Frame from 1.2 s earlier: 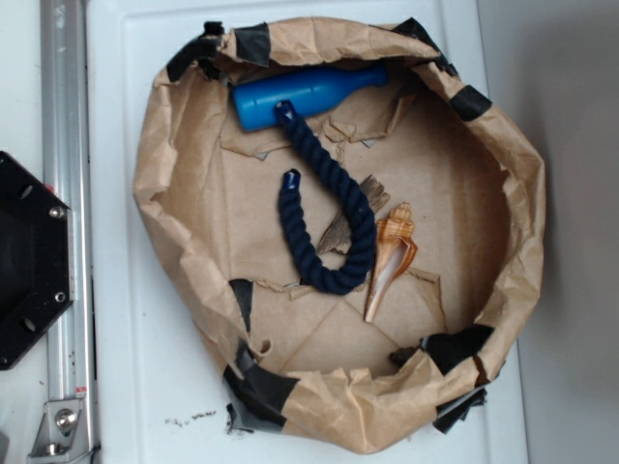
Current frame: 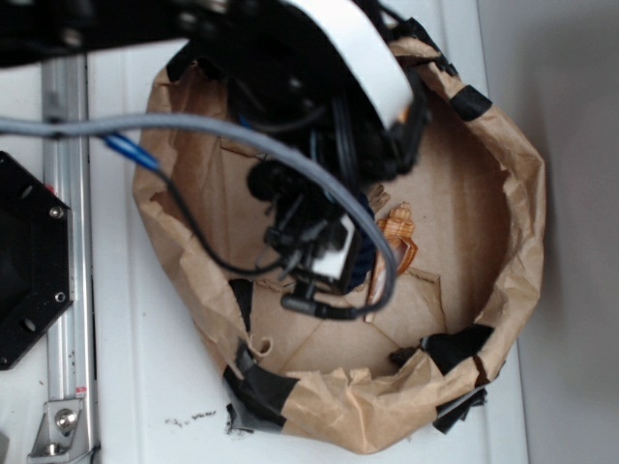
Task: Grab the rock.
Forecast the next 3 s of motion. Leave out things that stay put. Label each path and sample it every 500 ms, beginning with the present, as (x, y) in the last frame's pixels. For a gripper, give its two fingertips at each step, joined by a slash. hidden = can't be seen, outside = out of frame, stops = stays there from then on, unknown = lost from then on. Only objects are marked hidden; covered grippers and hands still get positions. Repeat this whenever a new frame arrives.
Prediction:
orange spiral seashell: (392, 253) (392, 253) (390, 249) (387, 244) (386, 241) hidden hidden
black robot gripper: (314, 188)/(368, 174) (326, 237)/(388, 210) (348, 287)/(405, 256) (372, 337)/(421, 305) (388, 348)/(427, 317) (390, 300)/(420, 277) (392, 271)/(416, 253)

